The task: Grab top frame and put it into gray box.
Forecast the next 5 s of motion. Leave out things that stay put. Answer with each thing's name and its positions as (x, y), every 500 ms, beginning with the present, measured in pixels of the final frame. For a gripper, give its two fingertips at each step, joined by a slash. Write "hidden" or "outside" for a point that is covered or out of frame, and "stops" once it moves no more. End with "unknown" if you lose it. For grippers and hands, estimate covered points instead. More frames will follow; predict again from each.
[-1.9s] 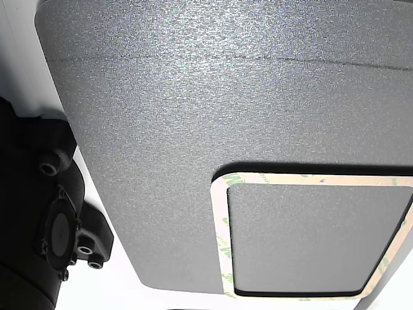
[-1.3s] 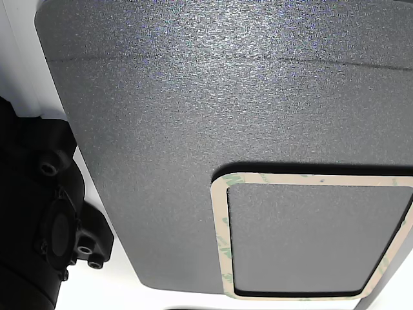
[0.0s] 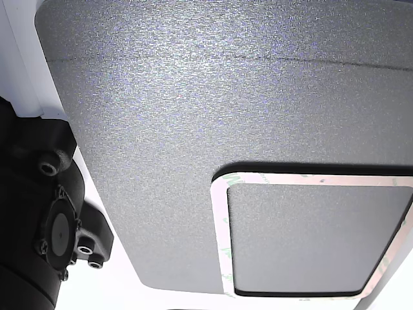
rectangular frame with adhesive backing: (310, 235) (310, 235) (310, 235) (310, 235) (310, 235) (310, 235) (315, 243) (330, 264) hidden hidden hidden
black gripper: outside outside (392, 252)/(412, 265) (394, 237)/(412, 249) (393, 228)/(412, 239) (391, 219)/(412, 232) (390, 214)/(412, 227) outside outside outside outside

